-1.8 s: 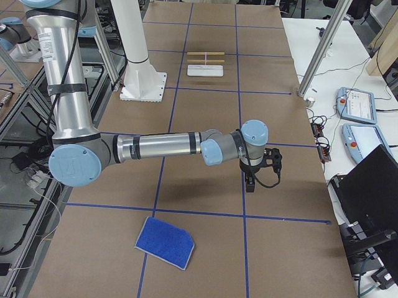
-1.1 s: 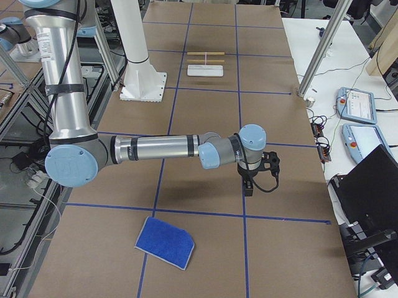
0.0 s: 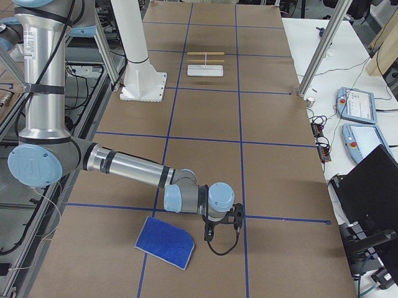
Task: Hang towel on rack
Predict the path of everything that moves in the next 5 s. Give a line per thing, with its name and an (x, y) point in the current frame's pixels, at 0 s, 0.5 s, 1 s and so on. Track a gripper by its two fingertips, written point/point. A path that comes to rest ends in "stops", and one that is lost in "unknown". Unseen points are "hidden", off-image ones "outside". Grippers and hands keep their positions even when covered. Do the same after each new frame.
blue towel: (165, 242) (165, 242) (165, 242) (171, 240) (182, 237) (193, 233) (217, 187) (246, 128) (250, 100) (249, 78) (247, 62)
robot's left gripper: outside outside outside outside outside outside outside/(240, 0) (246, 8)/(248, 9) (248, 18)/(252, 17) (243, 29)/(251, 25) (239, 36)/(252, 30)
robot's right gripper: (206, 218)/(203, 240) (192, 232)/(187, 255) (181, 245)/(175, 268) (181, 249)/(177, 265) (188, 251)/(188, 253) (211, 224)/(210, 225) (239, 168)/(239, 168) (261, 115)/(260, 115) (263, 79)/(263, 80) (260, 57)/(260, 58) (258, 48)/(258, 48)

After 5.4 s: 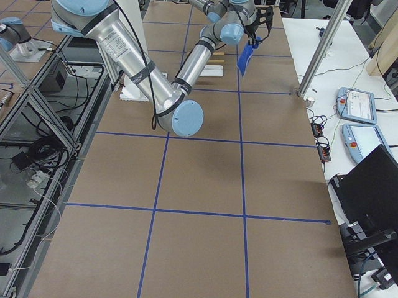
blue towel: (245, 57) (242, 52) (240, 46) (238, 42) (238, 41) (237, 41) (237, 50) (238, 60) (235, 60) (231, 58) (224, 58)
robot's left gripper: (237, 41)/(251, 35) (231, 46)/(245, 41) (227, 48)/(241, 43) (227, 48)/(241, 43) (227, 49)/(241, 44) (231, 49)/(233, 48) (235, 50)/(236, 50) (238, 49)/(238, 49) (235, 46)/(235, 45) (234, 44)/(233, 44) (235, 42)/(235, 42)
robot's right gripper: (254, 42)/(254, 43) (252, 32)/(252, 33) (250, 29)/(250, 30) (243, 27)/(243, 28) (242, 26)/(242, 27) (243, 26)/(243, 27) (241, 25)/(241, 35) (238, 23)/(238, 41) (238, 27)/(239, 45) (245, 36)/(246, 54) (252, 44)/(253, 61)

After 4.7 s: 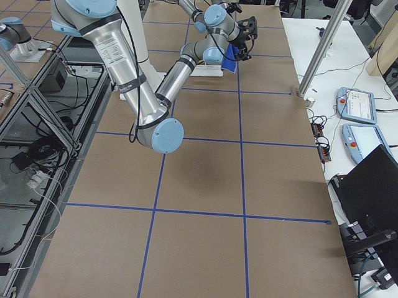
blue towel: (229, 58) (221, 58) (213, 58) (204, 58) (199, 57) (200, 55) (201, 54) (202, 55) (203, 58) stops
robot's left gripper: (235, 43)/(235, 43) (234, 41)/(234, 41) (223, 43)/(223, 43) (207, 49)/(207, 49) (203, 45)/(203, 45) (206, 41)/(206, 41) (207, 40)/(207, 40) (211, 40)/(209, 38) (214, 38)/(210, 34) (226, 29)/(223, 27) (240, 17)/(239, 20)
robot's right gripper: (248, 40)/(249, 57) (255, 48)/(255, 65) (259, 64)/(258, 81) (264, 91)/(263, 108) (263, 107)/(263, 124) (264, 106)/(264, 122) (265, 106)/(265, 123) (265, 106)/(265, 123) (265, 106)/(265, 123) (266, 108)/(266, 125) (268, 117)/(269, 134)

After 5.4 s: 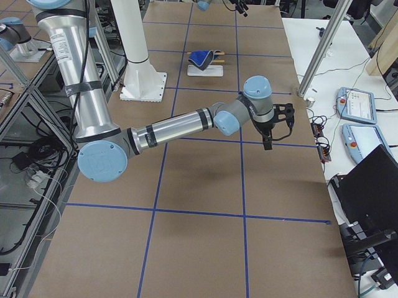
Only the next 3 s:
robot's left gripper: (247, 8)/(246, 15) (246, 3)/(245, 10) (239, 4)/(239, 8) (235, 2)/(234, 7) stops
robot's right gripper: (269, 137)/(270, 155) (261, 161)/(263, 181) (260, 164)/(262, 183) (261, 160)/(262, 180) (255, 153)/(257, 172) (248, 149)/(251, 167) (246, 150)/(249, 168)

